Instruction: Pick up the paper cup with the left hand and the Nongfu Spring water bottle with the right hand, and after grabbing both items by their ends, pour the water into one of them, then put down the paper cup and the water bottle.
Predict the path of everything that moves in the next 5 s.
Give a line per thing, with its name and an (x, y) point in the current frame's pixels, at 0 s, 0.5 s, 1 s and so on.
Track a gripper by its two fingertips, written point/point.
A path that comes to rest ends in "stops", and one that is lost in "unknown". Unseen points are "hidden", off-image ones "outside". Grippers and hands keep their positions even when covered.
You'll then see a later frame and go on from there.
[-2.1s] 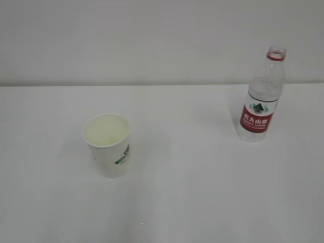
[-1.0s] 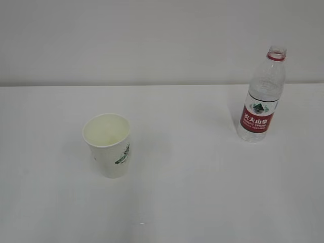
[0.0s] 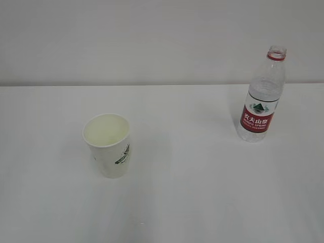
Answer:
robot's left gripper: outside outside outside outside outside outside outside outside/(27, 111) (31, 162)/(54, 171) (53, 173)/(72, 189) (59, 177)/(76, 194)
robot's right gripper: outside outside outside outside outside outside outside (315, 93)/outside (302, 121)/outside (294, 126)/outside (296, 141)/outside

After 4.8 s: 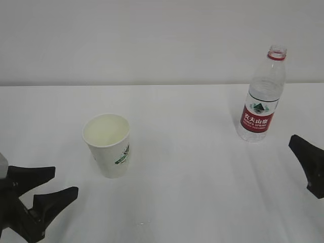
clear water bottle with red label: (262, 97) (262, 97) (262, 97) (262, 97) (262, 97) (263, 97) (264, 93) (263, 92) (266, 72) (273, 45) (276, 39)
robot's left gripper: (55, 174)/(74, 190) (60, 178)/(77, 195) (61, 179)/(78, 196) (61, 179)/(78, 196) (62, 179)/(79, 196) (64, 181)/(81, 200) (65, 182)/(81, 201) (65, 182)/(81, 201) (58, 174)/(79, 198) (64, 163)/(87, 182) (81, 154)/(102, 173)
robot's right gripper: (295, 141)/outside (295, 147)/outside (278, 153)/(306, 142) (264, 135)/(292, 124) (253, 121)/(280, 111) (247, 117)/(272, 109) (243, 107)/(267, 99) (244, 106)/(263, 99) (247, 80)/(268, 72) (253, 60)/(275, 49) (253, 59)/(275, 48)

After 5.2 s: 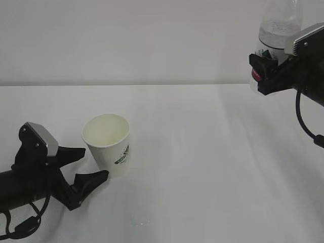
white paper cup: (108, 145) (110, 143) (116, 143) (114, 138) (113, 132) (127, 135) (152, 144) (177, 152) (194, 146) (205, 128) (210, 121)
clear water bottle with red label: (276, 39) (276, 39) (275, 42) (275, 39) (275, 37) (272, 38) (268, 40) (264, 43) (262, 43) (260, 41) (261, 38)
robot's left gripper: (86, 155)/(106, 174) (95, 150)/(114, 169) (113, 146)/(131, 166) (115, 148)/(130, 164) (115, 135)/(129, 152) (123, 128)/(135, 148) (136, 147)/(143, 174) (178, 171)/(184, 208) (199, 135)/(208, 169) (200, 131)/(211, 161) (210, 124)/(222, 155)
robot's right gripper: (253, 59)/(275, 48) (253, 59)/(275, 48) (253, 61)/(275, 50) (253, 61)/(275, 50) (254, 58)/(276, 46) (249, 58)/(270, 43) (240, 68)/(258, 49) (237, 75)/(252, 51) (237, 71)/(252, 44) (238, 71)/(251, 42) (238, 72)/(251, 41)

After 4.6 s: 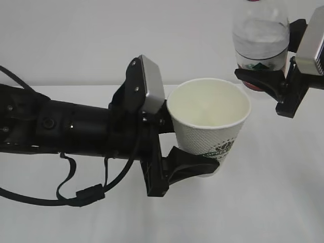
white paper cup: (207, 124) (211, 120) (216, 115) (217, 114) (217, 114) (217, 113) (216, 109) stops
clear water bottle with red label: (260, 41) (262, 38) (263, 35) (264, 32) (265, 30) (266, 29) (268, 25) (269, 24) (271, 20) (273, 18) (274, 15)
robot's left gripper: (204, 131)/(215, 162) (211, 123)/(223, 154) (211, 123)/(223, 154) (211, 123)/(223, 154) (211, 123)/(223, 154) (211, 121)/(223, 152) (210, 117)/(224, 146) stops
robot's right gripper: (238, 71)/(251, 42) (239, 71)/(251, 40) (242, 61)/(256, 28) (245, 57)/(258, 23) (249, 50)/(262, 16) (250, 49)/(262, 15) (255, 41)/(268, 6) (256, 40)/(267, 5) (259, 32)/outside (263, 26)/outside (263, 21)/outside

